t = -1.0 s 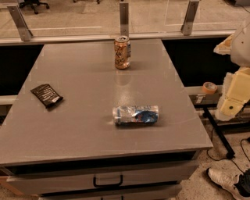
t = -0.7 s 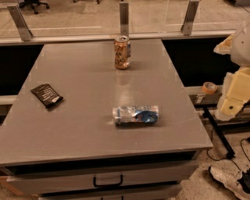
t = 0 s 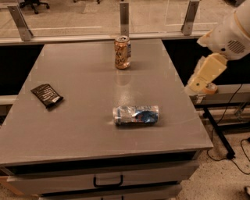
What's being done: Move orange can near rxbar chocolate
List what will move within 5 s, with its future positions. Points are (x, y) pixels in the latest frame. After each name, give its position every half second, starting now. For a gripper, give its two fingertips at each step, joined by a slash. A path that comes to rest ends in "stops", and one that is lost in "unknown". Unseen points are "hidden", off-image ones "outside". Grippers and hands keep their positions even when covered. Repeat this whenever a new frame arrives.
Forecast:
orange can: (123, 53) (123, 53) (123, 53) (123, 53) (123, 53) (123, 53) (122, 53) (115, 50) (102, 44) (96, 44) (87, 50)
robot gripper: (188, 91)/(198, 41) (169, 82)/(184, 42) (159, 77)/(178, 41) (144, 70)/(166, 40) (125, 64)/(150, 40) (117, 61)/(138, 40) (114, 54)/(122, 41) (107, 50)/(113, 39) (95, 44)/(100, 33) (89, 44)/(94, 33) (79, 50)/(85, 39)

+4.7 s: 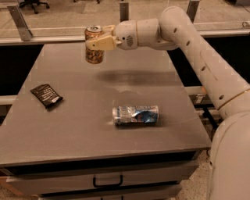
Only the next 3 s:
orange can: (94, 45) (84, 52) (74, 60) (66, 67) (63, 71) (62, 74) (62, 74)
robot gripper: (87, 45)/(92, 34) (76, 52)/(81, 41) (65, 60)/(70, 49) (56, 68)/(62, 56) (53, 73)/(60, 58) (57, 76)/(70, 53) (76, 77)/(100, 39)

